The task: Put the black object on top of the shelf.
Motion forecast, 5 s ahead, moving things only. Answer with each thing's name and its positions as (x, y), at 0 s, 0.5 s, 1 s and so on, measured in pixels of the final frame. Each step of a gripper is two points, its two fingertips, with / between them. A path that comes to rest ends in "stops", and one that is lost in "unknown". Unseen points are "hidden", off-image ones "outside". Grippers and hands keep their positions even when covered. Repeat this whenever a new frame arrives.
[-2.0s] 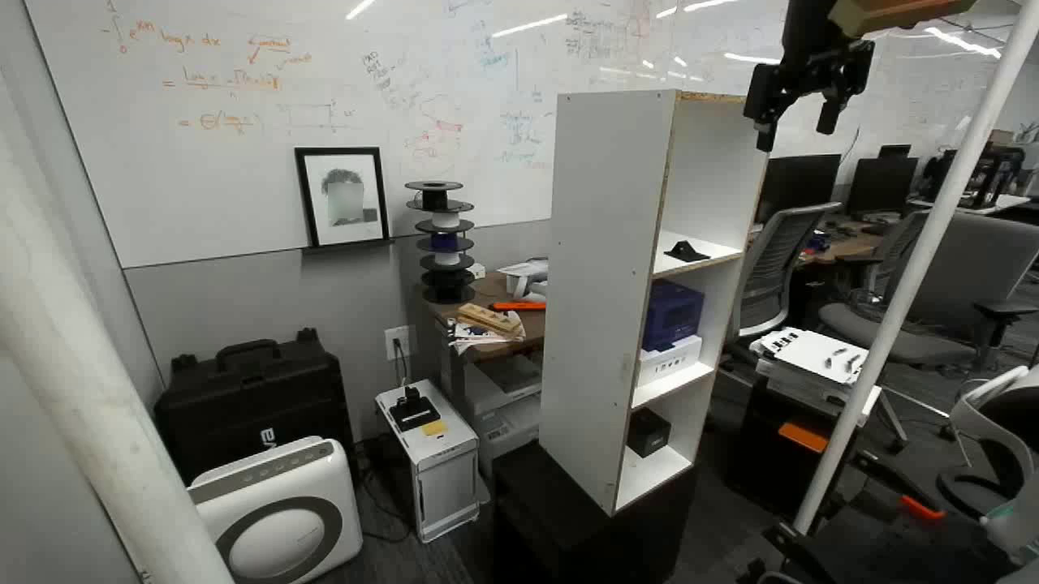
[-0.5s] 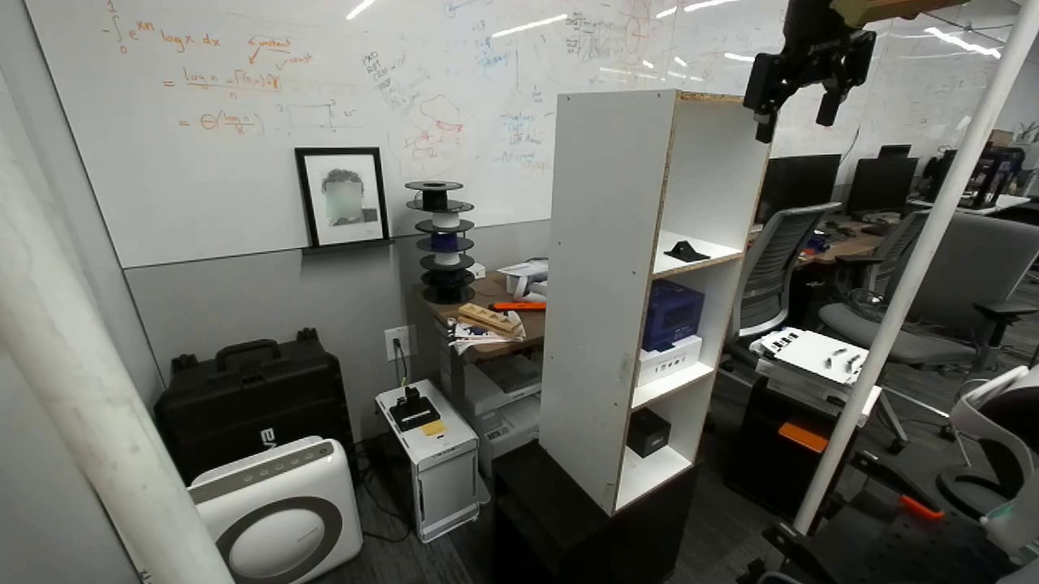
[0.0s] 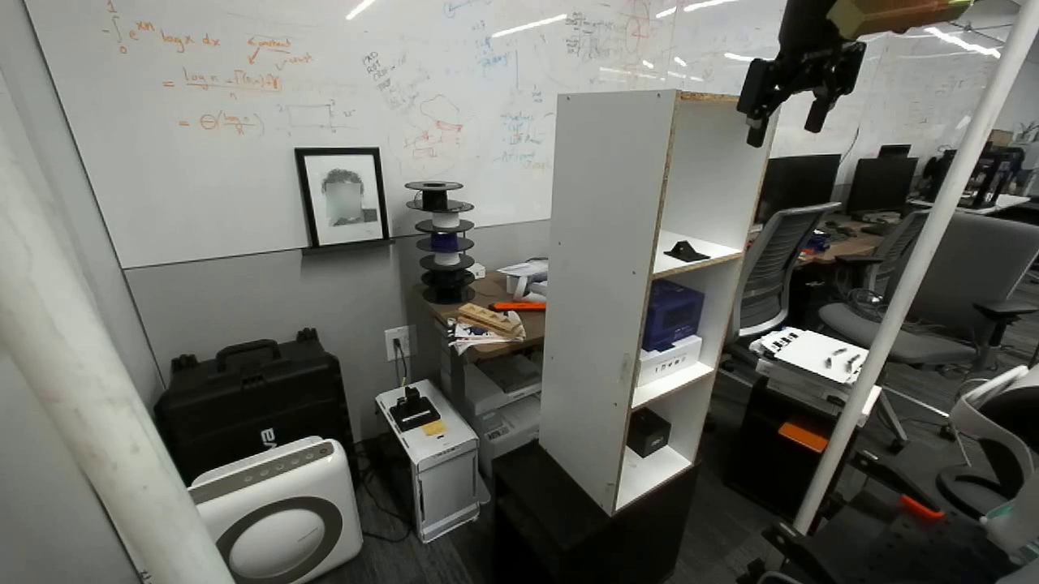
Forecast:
gripper: (810, 130)/(756, 144) (770, 169)/(733, 177) (734, 222)/(713, 225) (737, 239)/(705, 241) (731, 245)/(695, 246) (723, 245)/(686, 247) (713, 247)/(678, 248) (710, 247)/(671, 246) (706, 248)/(666, 245) (699, 243)/(660, 240) (686, 240)/(648, 240)

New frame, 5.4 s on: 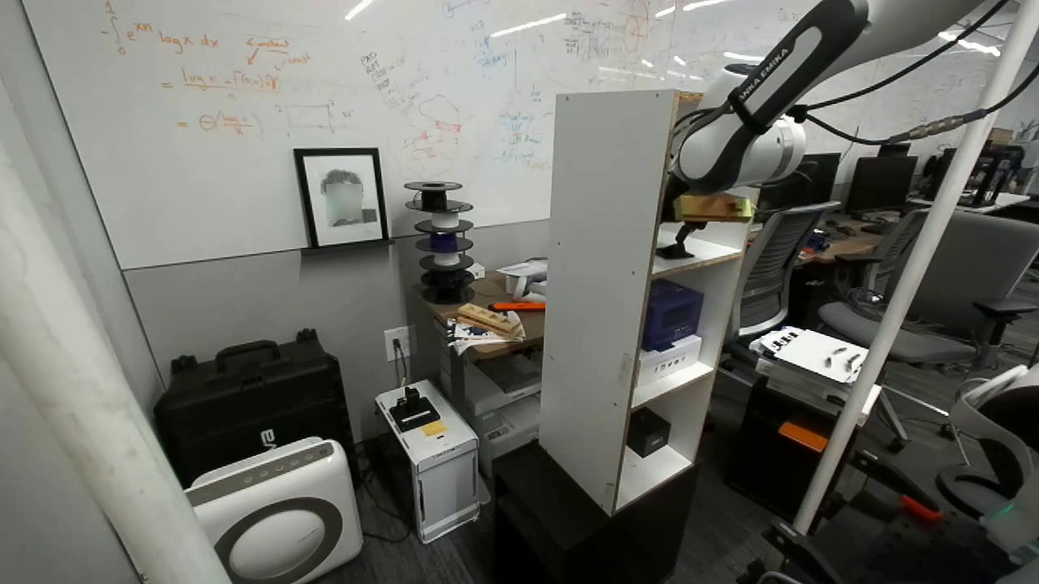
black plastic bracket: (675, 250) (674, 250) (673, 250) (677, 248) (693, 241) (722, 221) (776, 148) (797, 77) (757, 60) (708, 87) (701, 89)
gripper: (677, 243)/(639, 243) (687, 246)/(649, 246) (690, 250)/(655, 251) (687, 248)/(660, 249) (704, 241)/(676, 240) (743, 228)/(712, 229) (806, 147)/(770, 145) (837, 58)/(799, 53) (777, 59)/(744, 53) (727, 85)/(689, 78) (730, 79)/(685, 69)

